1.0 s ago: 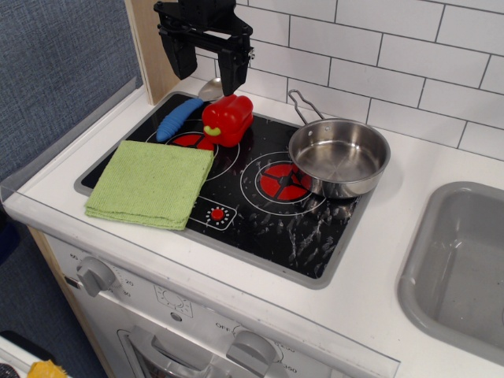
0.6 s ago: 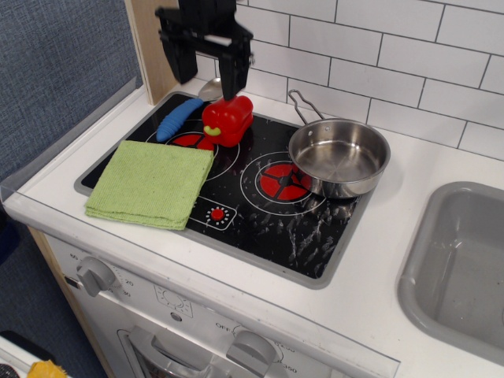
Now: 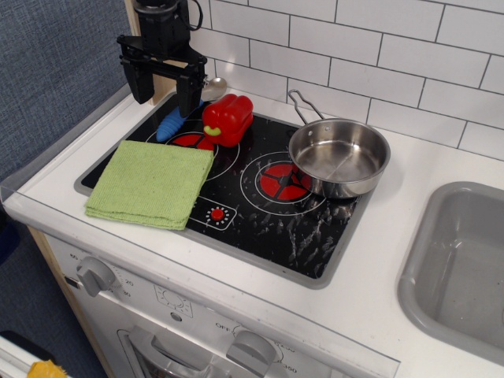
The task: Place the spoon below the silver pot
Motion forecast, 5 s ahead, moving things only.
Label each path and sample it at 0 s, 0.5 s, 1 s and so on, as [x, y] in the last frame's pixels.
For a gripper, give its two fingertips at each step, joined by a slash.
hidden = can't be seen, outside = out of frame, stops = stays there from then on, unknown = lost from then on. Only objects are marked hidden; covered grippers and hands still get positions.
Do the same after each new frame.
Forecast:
spoon with blue handle: [189, 109] [189, 109] [187, 94] [183, 55] [236, 92] [286, 170] [282, 213] [282, 233] [297, 250] stops
black robot gripper: [143, 102]/[186, 116] [161, 119]/[198, 131] [167, 100]/[198, 113] [163, 60]/[193, 72] [218, 98]/[248, 108] [265, 182]/[298, 192] [259, 223]/[296, 235] [253, 240]/[296, 254] [240, 240]/[306, 260] [231, 230]/[298, 252] [231, 229]/[298, 250]

